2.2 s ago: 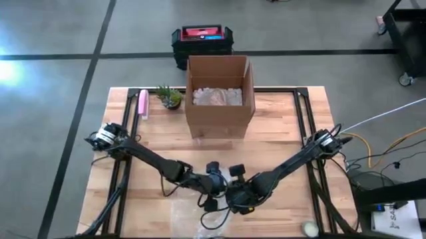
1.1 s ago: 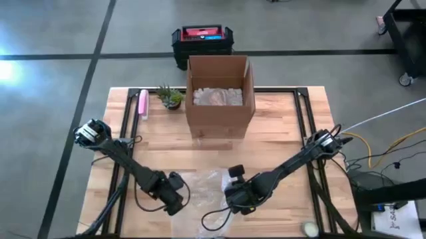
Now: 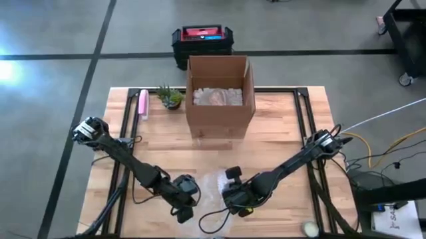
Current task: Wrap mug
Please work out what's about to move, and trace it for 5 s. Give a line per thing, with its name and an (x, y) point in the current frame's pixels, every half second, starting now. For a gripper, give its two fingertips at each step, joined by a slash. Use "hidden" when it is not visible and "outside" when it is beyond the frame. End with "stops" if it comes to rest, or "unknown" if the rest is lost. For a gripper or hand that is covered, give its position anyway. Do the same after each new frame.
clear bubble wrap sheet: (205, 204) (209, 204) (214, 204) (223, 200) (227, 199) stops
left gripper: (196, 202)/(194, 204) (210, 197)/(209, 199) (218, 197)/(218, 199) (230, 189)/(229, 191) (231, 187)/(230, 189) (224, 189)/(223, 195) (215, 192)/(213, 202) (217, 191)/(214, 202) (221, 190)/(218, 199) (225, 189)/(222, 196) (226, 187)/(224, 194)
right gripper: (224, 199)/(226, 201) (224, 199)/(226, 201) (230, 188)/(233, 197) (234, 193)/(237, 202) (233, 194)/(234, 199) (232, 194)/(234, 199) (232, 195)/(234, 199) (232, 192)/(234, 197) (232, 188)/(234, 195) (232, 184)/(235, 194) (227, 189)/(229, 195)

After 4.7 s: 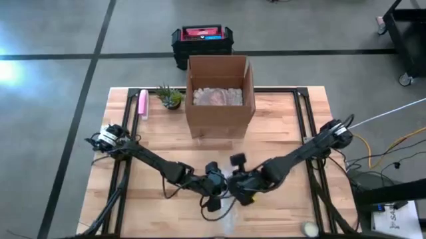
clear bubble wrap sheet: (228, 199) (230, 199) (230, 199) (230, 199) (231, 199) (229, 198) (227, 195) (228, 192) (227, 190) stops
left gripper: (226, 189)/(223, 195) (227, 186)/(224, 194) (229, 179)/(227, 188) (229, 185)/(228, 189) (229, 188)/(228, 191) stops
right gripper: (228, 185)/(230, 194) (227, 192)/(228, 196) (227, 193)/(228, 196) (227, 193)/(228, 196) (235, 190)/(237, 197) (231, 191)/(233, 197) (227, 192)/(229, 197) (232, 187)/(234, 195) (232, 185)/(234, 193) (228, 189)/(230, 194) (225, 193)/(226, 197)

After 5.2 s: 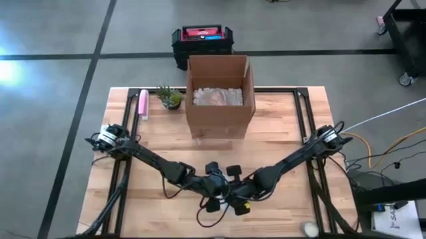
left gripper: (228, 189)/(226, 192) (228, 188)/(226, 191) (227, 186)/(225, 191) (224, 186)/(222, 194) (223, 189)/(221, 196) (229, 189)/(227, 195) (228, 190)/(226, 196) (225, 181)/(222, 187) (223, 187)/(221, 193) (220, 197)/(218, 201) (222, 194)/(221, 196)
right gripper: (224, 195)/(225, 198) (231, 187)/(234, 194) (231, 187)/(233, 194) (225, 192)/(227, 195) (227, 192)/(228, 195) (229, 193)/(230, 196) (227, 194)/(229, 196) (226, 194)/(227, 197) (225, 195)/(226, 198) (222, 195)/(223, 199) (224, 195)/(227, 200)

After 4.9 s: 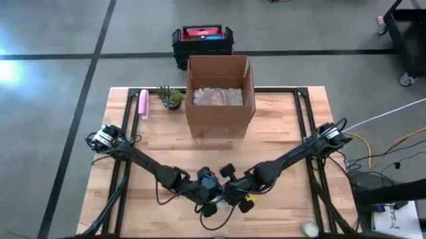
right gripper: (222, 194)/(224, 199) (236, 199)/(240, 206) (231, 198)/(234, 205) (227, 196)/(230, 202) (233, 195)/(236, 202) (239, 194)/(241, 201) (236, 194)/(239, 202) (232, 193)/(235, 201) (229, 193)/(231, 200) (227, 195)/(228, 199) (226, 195)/(227, 198)

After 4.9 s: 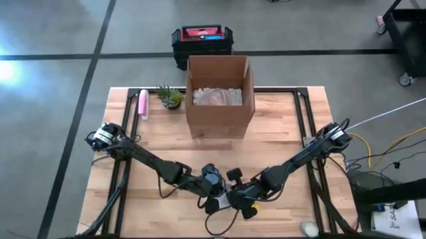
left gripper: (226, 190)/(223, 195) (218, 189)/(214, 197) (218, 196)/(214, 205) (222, 195)/(219, 203) (223, 195)/(220, 202) (224, 194)/(221, 200) (219, 196)/(215, 204) (220, 195)/(217, 202) (222, 195)/(219, 201) (224, 195)/(222, 199) (224, 193)/(222, 197)

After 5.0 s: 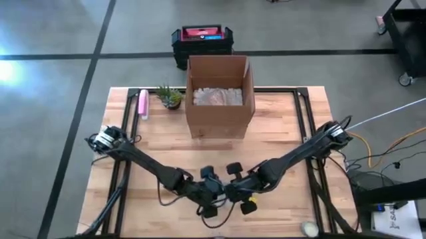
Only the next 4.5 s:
clear bubble wrap sheet: (222, 195) (222, 196) (221, 196) (220, 196) (220, 191) (224, 190) (231, 192) (230, 190) stops
left gripper: (224, 193)/(222, 197) (222, 193)/(220, 197) (222, 192)/(220, 196) (216, 191)/(214, 194) (215, 191)/(214, 194) (214, 191)/(213, 194) (214, 190)/(213, 193) (218, 187)/(217, 191) (222, 185)/(221, 189) (228, 182)/(226, 186)
right gripper: (224, 190)/(226, 195) (225, 187)/(228, 194) (227, 191)/(230, 198) (223, 198)/(227, 204) (223, 197)/(226, 201) (228, 192)/(230, 195) (235, 187)/(236, 191) (236, 189)/(237, 192) stops

